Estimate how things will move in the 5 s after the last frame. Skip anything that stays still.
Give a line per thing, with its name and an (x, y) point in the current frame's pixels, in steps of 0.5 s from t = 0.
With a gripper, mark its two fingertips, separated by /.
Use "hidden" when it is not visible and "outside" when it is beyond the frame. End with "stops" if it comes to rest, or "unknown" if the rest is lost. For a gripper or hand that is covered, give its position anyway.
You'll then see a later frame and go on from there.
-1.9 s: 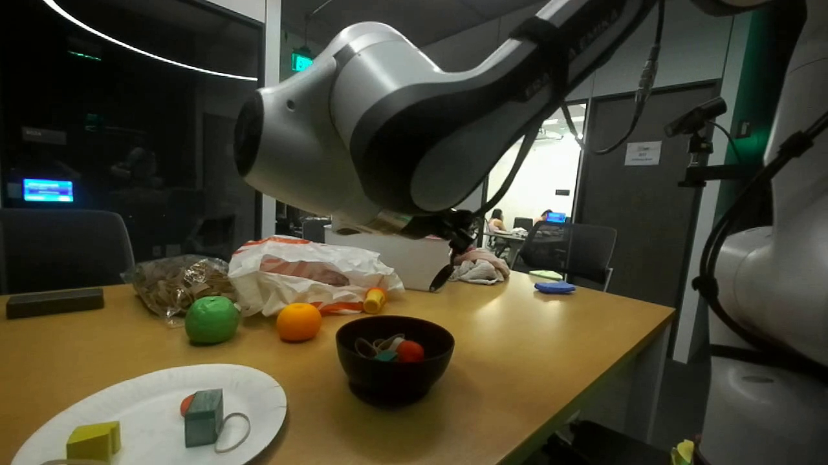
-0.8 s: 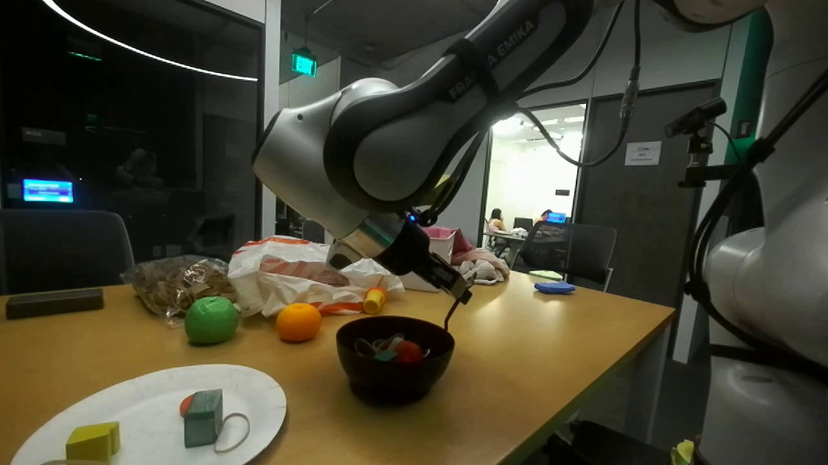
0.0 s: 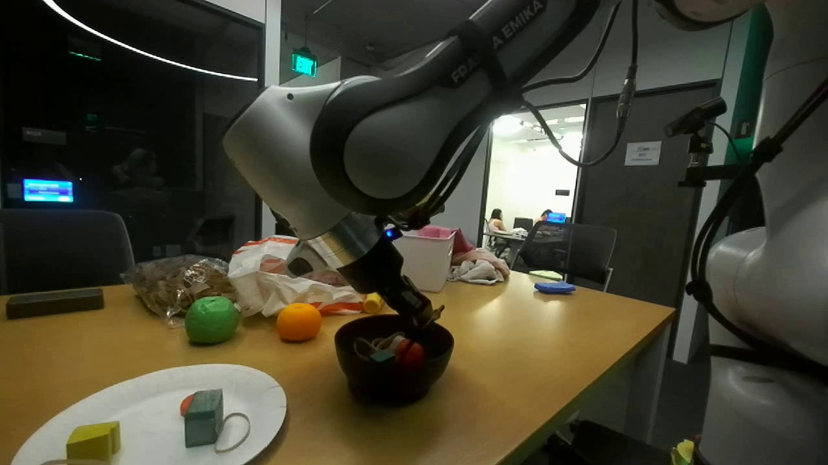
dark metal spoon: (417, 335) (391, 326) (404, 308) (438, 303) (432, 322) (423, 325) (412, 297) (406, 280) stops
black bowl: (393, 358) (377, 356) (385, 354) (391, 356) stops
small red ball: (410, 354) (396, 352) (405, 356) (404, 362) (392, 366) (382, 369) (376, 370) stops
teal block: (382, 359) (340, 348) (359, 341) (383, 351) (378, 358) (374, 363) stops
grey-blue block: (396, 346) (369, 345) (396, 346) (411, 352) (404, 354) (398, 354) stops
tan rubber bands: (374, 346) (364, 343) (382, 343) (402, 343) (412, 350) (419, 356) stops
gripper: (422, 325)/(428, 330) (388, 314)/(394, 320) (413, 286)/(419, 291) (454, 274)/(462, 278) (456, 306)/(464, 309) (426, 323)/(434, 326) (404, 275)/(411, 278) (420, 246)/(427, 250) (448, 267)/(455, 270) (429, 279)/(436, 282) (408, 249)/(412, 251)

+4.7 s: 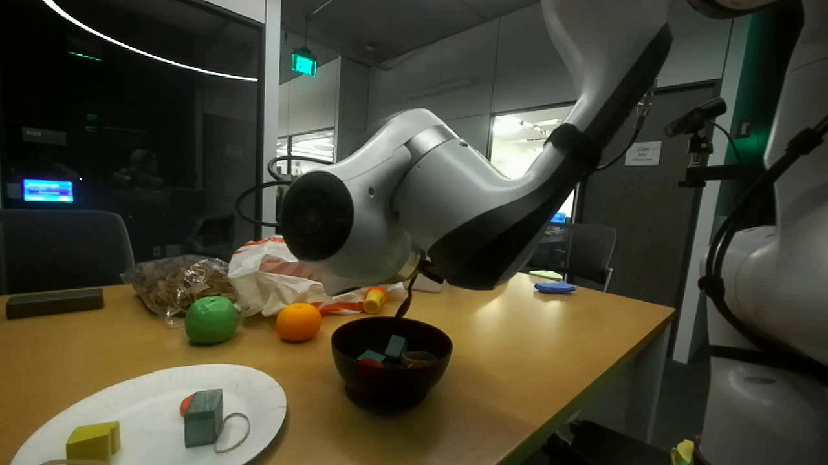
dark metal spoon: (411, 287) (410, 274) (427, 286) (449, 310) (431, 332) (394, 337) (371, 315) (375, 317) (387, 320) (397, 314) (405, 312)
black bowl: (392, 360) (392, 360) (392, 360) (403, 359) (380, 362) (342, 366) (332, 361) (341, 353) (346, 350) stops
small red ball: (370, 369) (370, 369) (370, 369) (383, 366) (368, 366) (339, 366) (333, 363) (341, 357) stops
teal block: (370, 360) (370, 360) (370, 360) (381, 358) (359, 358) (322, 361) (310, 360) (320, 355) (325, 351) stops
grey-blue block: (395, 349) (395, 349) (395, 349) (405, 347) (388, 355) (352, 357) (328, 347) (331, 343) (338, 339) stops
tan rubber bands: (418, 359) (418, 359) (418, 359) (427, 359) (406, 364) (372, 366) (361, 355) (366, 347) stops
gripper: (416, 263)/(420, 265) (411, 244)/(415, 246) (433, 260)/(437, 263) (457, 288)/(461, 290) (461, 317)/(465, 319) (402, 323)/(406, 326) (379, 288)/(383, 291) (388, 265)/(392, 268) (404, 286)/(408, 289) (398, 286)/(402, 289) (390, 266)/(407, 277)

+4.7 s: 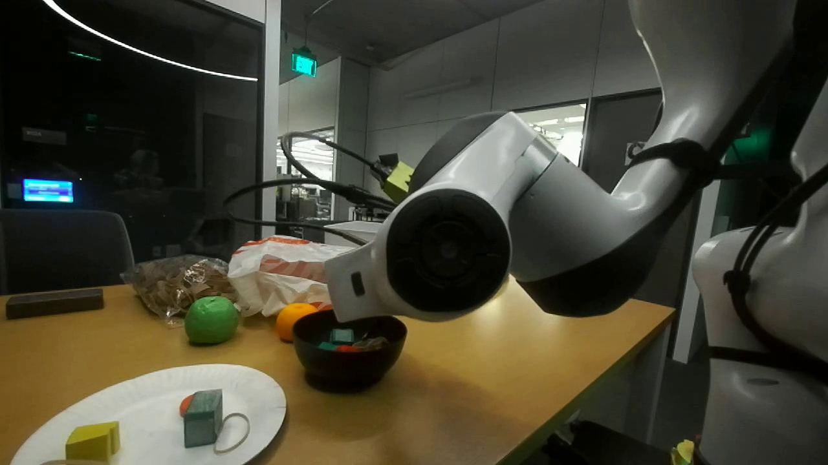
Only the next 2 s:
dark metal spoon: (401, 311) (408, 312) (425, 331) (436, 357) (437, 357)
gripper: (395, 276)/(400, 279) (388, 263)/(417, 282) (401, 279)/(447, 312) (389, 270)/(431, 305) (365, 263)/(397, 303)

